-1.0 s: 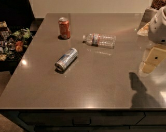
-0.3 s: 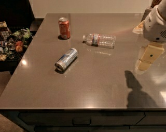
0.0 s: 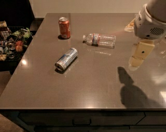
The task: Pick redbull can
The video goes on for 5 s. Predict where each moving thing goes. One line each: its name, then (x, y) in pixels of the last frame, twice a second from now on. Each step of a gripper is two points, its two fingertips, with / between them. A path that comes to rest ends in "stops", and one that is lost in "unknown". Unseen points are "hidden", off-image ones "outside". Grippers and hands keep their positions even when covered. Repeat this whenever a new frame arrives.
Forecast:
silver and blue Red Bull can: (67, 60) (67, 60) (67, 60) (67, 60) (67, 60) (67, 60) (67, 60) (68, 60) (69, 61) (72, 59) (74, 51)
robot gripper: (132, 69)/(126, 30) (119, 67)/(110, 30) (107, 64)/(94, 31) (96, 64)/(81, 33) (90, 65)/(72, 38) (83, 68)/(63, 43) (78, 70)/(57, 47) (74, 71)/(59, 53) (69, 71)/(61, 59) (70, 67)/(64, 56) (73, 59)/(66, 48)

